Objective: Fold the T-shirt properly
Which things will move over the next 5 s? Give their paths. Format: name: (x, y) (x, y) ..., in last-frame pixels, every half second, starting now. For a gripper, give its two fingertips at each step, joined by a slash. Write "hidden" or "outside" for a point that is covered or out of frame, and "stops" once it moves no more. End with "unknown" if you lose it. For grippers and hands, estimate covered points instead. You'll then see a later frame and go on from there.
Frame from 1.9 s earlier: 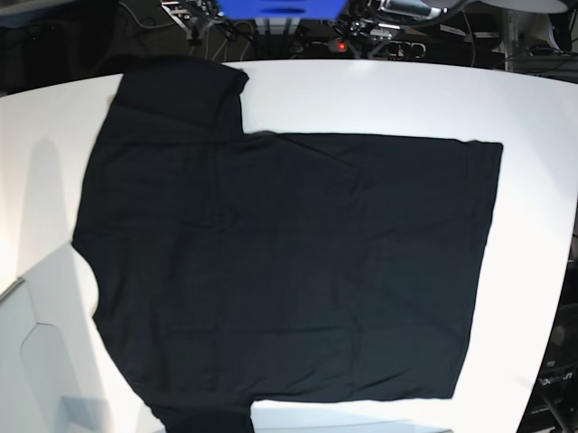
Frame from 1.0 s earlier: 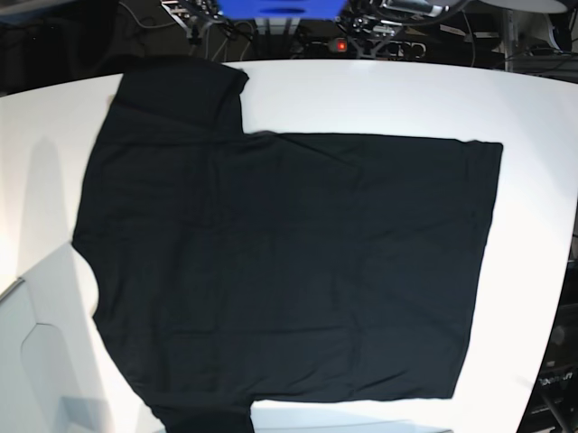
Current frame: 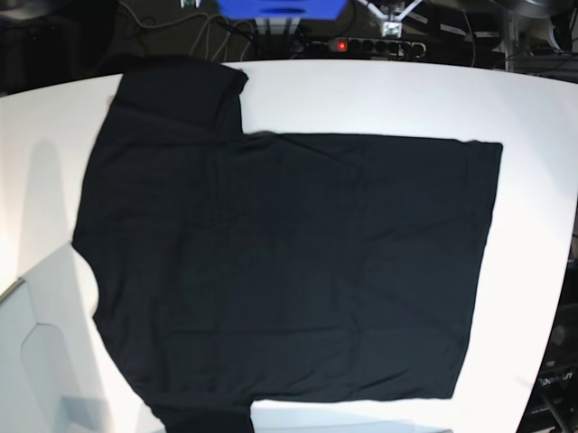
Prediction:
robot's left gripper: (378, 11)/(378, 11) (411, 14)/(411, 14) (476, 81)/(476, 81) (507, 117)/(484, 118) (524, 121)/(494, 124) (512, 121)/(484, 124) (514, 127)/(486, 131) (521, 133)/(492, 137) (518, 134)/(490, 139) (513, 136)/(486, 142) (510, 143)/(484, 149)
robot's right gripper: outside outside (156, 28)/(155, 28) (131, 70)/(111, 68) (124, 110)/(96, 106) (131, 110)/(104, 106) (124, 104)/(98, 100) (138, 103)/(111, 102) (116, 104)/(115, 103) stops

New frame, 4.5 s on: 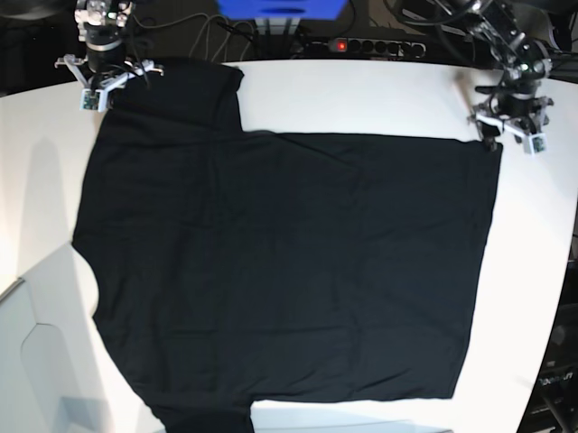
black T-shirt: (272, 253) (273, 251) (274, 249) (275, 247) (281, 238) (281, 230) (288, 229) (290, 242) (296, 261) (299, 272) (300, 275)
robot's left gripper: (513, 136)/(486, 142) (510, 143)/(484, 149) (496, 146)/(495, 146) (507, 139)/(506, 139) (517, 122)/(516, 122) (504, 101)/(503, 101) (517, 104)/(516, 104) (525, 132)/(524, 132) (537, 174)/(536, 175) (521, 213)/(519, 213) (524, 220)/(523, 220)
robot's right gripper: (114, 107)/(113, 107) (114, 107)/(113, 107) (113, 108)/(112, 108) (97, 122)/(96, 122) (101, 115)/(100, 115) (100, 101)/(99, 101) (115, 104)/(114, 104) (111, 153)/(109, 153) (110, 216)/(109, 216) (117, 251)/(116, 251) (139, 279)/(138, 279)

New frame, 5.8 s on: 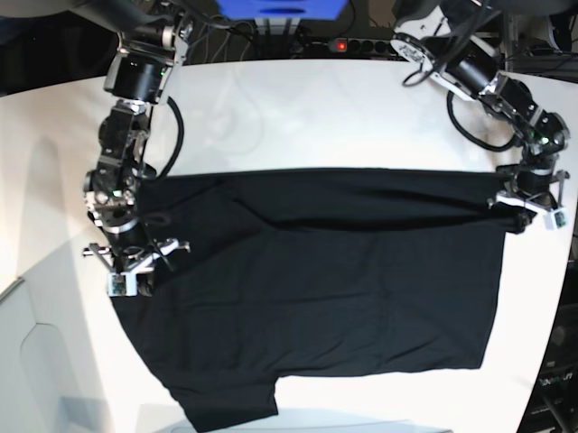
robot's left gripper: (519, 225)/(517, 225) (517, 235)/(516, 236) (503, 243)/(502, 243) (500, 232)/(499, 232) (532, 231)/(491, 242) (523, 189)/(485, 202) (518, 194)/(482, 208) (515, 193)/(479, 207) (509, 194)/(485, 203) (501, 195)/(492, 199) (500, 193)/(498, 193)
robot's right gripper: (152, 294)/(151, 294) (149, 297)/(148, 297) (149, 299)/(148, 299) (148, 302)/(147, 302) (147, 291)/(146, 291) (137, 271)/(136, 271) (113, 262)/(112, 262) (105, 234)/(85, 233) (108, 228)/(87, 227) (119, 204)/(99, 203) (117, 203)/(97, 202)

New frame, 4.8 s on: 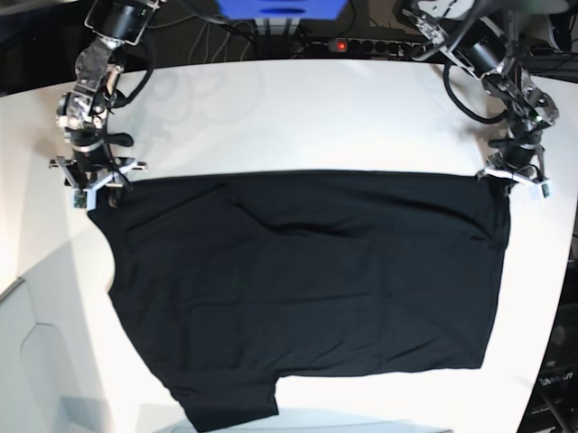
black T-shirt: (300, 277) (300, 274) (292, 253) (291, 223) (289, 205) (288, 200) (289, 197) (292, 194) (297, 189) stops
robot's left gripper: (497, 194)/(495, 195) (501, 188)/(500, 189) (502, 166)/(501, 167) (505, 123)/(503, 123) (507, 115)/(505, 115) (507, 108)/(504, 109) (510, 99)/(502, 101) (521, 80)/(503, 85) (527, 83)/(499, 91) (560, 105)/(533, 117) (567, 181)/(538, 193)
robot's right gripper: (118, 203)/(98, 202) (108, 198)/(105, 197) (103, 160)/(100, 160) (101, 125)/(98, 125) (96, 107)/(93, 107) (91, 107)/(88, 107) (92, 104)/(88, 104) (98, 105)/(78, 106) (96, 117)/(75, 117) (95, 166)/(72, 164) (152, 261)/(126, 264)

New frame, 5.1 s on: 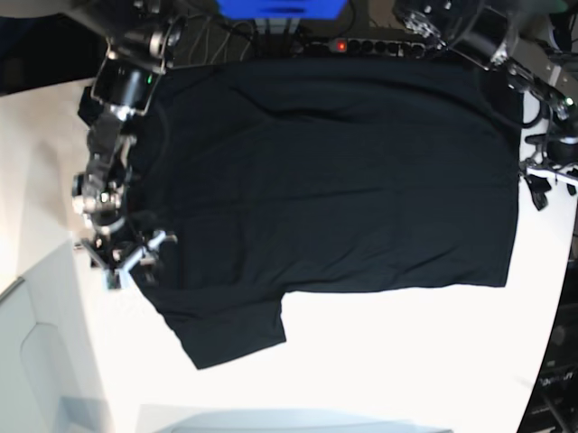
black T-shirt: (298, 189) (298, 189) (298, 189) (298, 189) (298, 189) (298, 188) (298, 187) (301, 180) (304, 164) (305, 146) (303, 138)
robot's left gripper: (567, 192)/(538, 204) (554, 231)/(525, 240) (530, 258)/(503, 268) (518, 260)/(492, 272) (512, 262)/(488, 274) (500, 267)/(499, 267) (508, 271)/(506, 272) (517, 263)/(515, 264) (531, 243)/(530, 244) (536, 203)/(535, 204) (532, 187)/(531, 188)
robot's right gripper: (154, 277)/(129, 279) (154, 296)/(132, 296) (148, 290)/(139, 290) (146, 288)/(144, 288) (146, 285)/(144, 285) (144, 287)/(142, 287) (143, 288)/(141, 288) (116, 287)/(114, 287) (111, 257)/(108, 257) (107, 226)/(104, 226) (126, 193)/(124, 194)

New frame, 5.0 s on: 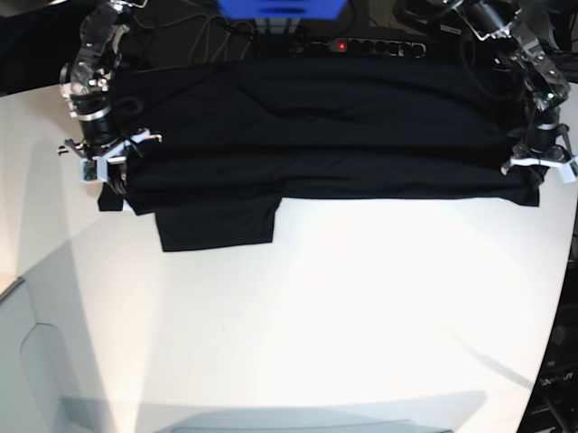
robot's left gripper: (532, 187)/(531, 188) (519, 172)/(518, 173) (524, 168)/(513, 175) (535, 163)/(519, 174) (534, 163)/(518, 173) (531, 161)/(515, 172) (551, 162)/(535, 174) (554, 181)/(539, 194) (541, 193)/(525, 205) (531, 198)/(531, 198) (539, 199)/(539, 200)
robot's right gripper: (126, 193)/(124, 194) (128, 186)/(125, 186) (119, 190)/(96, 192) (131, 227)/(106, 228) (168, 254)/(145, 258) (190, 249)/(168, 254) (177, 242)/(174, 243) (177, 239)/(175, 240) (177, 237)/(175, 238) (177, 238)/(175, 239) (171, 250)/(168, 250)

